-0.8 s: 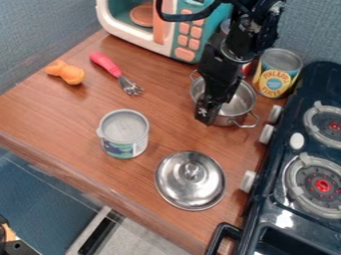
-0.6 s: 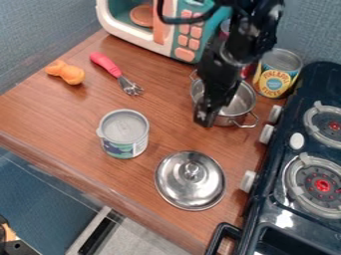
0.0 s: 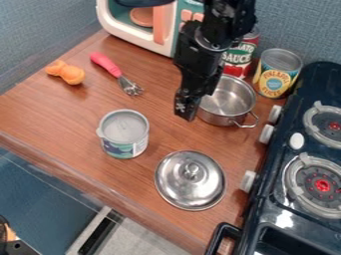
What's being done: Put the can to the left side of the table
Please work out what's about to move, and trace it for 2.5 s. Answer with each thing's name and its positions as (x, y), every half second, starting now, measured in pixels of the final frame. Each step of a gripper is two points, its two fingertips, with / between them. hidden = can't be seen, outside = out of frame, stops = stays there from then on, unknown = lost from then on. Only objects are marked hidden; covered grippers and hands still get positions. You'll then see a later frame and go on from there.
short tuna can with gray lid: (124, 134) (124, 134) (120, 133) (98, 126) (61, 110) (32, 96)
black robot gripper: (189, 120)/(210, 94) (166, 161)/(186, 132) (145, 166)/(165, 139) (115, 151)/(135, 126) (81, 131)/(98, 108) (54, 115)/(69, 95)

